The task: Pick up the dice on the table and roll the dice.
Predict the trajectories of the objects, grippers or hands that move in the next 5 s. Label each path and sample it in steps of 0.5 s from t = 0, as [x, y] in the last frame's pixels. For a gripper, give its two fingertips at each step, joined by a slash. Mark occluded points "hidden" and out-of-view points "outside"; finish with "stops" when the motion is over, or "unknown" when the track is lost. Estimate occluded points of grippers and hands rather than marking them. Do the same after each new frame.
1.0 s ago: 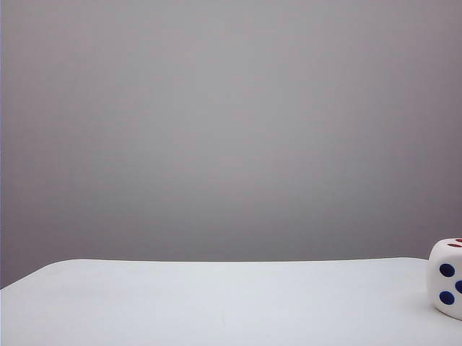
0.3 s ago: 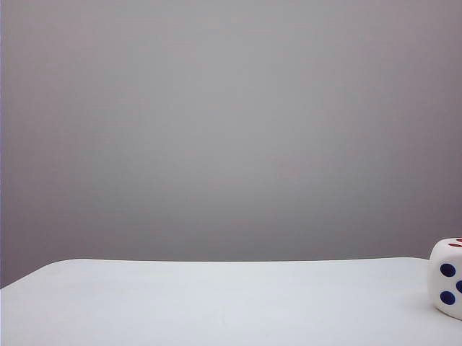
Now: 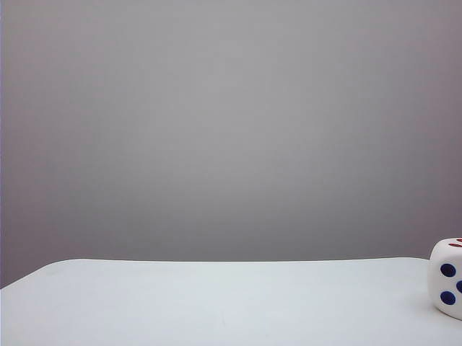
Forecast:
white die with blue and red pips: [447, 278] [447, 278] [447, 278] [446, 278] [445, 279] [398, 225] [300, 153] [192, 291] [64, 310] [38, 314] [38, 314]
left gripper: outside [3, 31]/[3, 28] [45, 30]/[45, 26] [83, 15]/[83, 10] [92, 13]/[93, 8] [100, 39]/[101, 34] [101, 39]/[102, 34] [100, 43]/[101, 38] [71, 54]/[72, 49] [3, 58]/[2, 54] outside
right gripper: outside outside outside outside outside [416, 115]/[422, 176] [317, 7]/[326, 47] outside [358, 59]/[379, 90] [347, 59]/[350, 68] [361, 31]/[365, 38]

